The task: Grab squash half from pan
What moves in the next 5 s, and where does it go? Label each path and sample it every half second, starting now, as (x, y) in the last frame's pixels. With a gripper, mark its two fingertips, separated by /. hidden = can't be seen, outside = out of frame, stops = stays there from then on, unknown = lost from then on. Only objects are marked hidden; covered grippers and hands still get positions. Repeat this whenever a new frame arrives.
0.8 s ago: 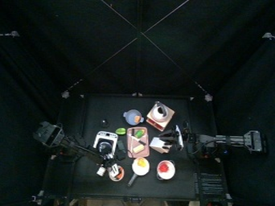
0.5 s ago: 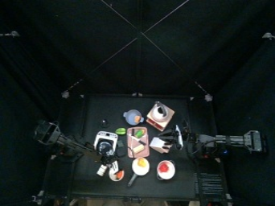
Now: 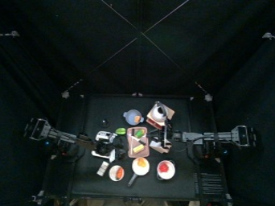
left gripper: (122, 159)/(125, 152) (113, 150)/(114, 142) (111, 145)/(112, 138) (110, 143)/(111, 137) stops
right gripper: (146, 134)/(146, 137) (139, 141)/(140, 147) (139, 142)/(136, 153) (140, 151)/(137, 161) (140, 160)/(139, 169) stops

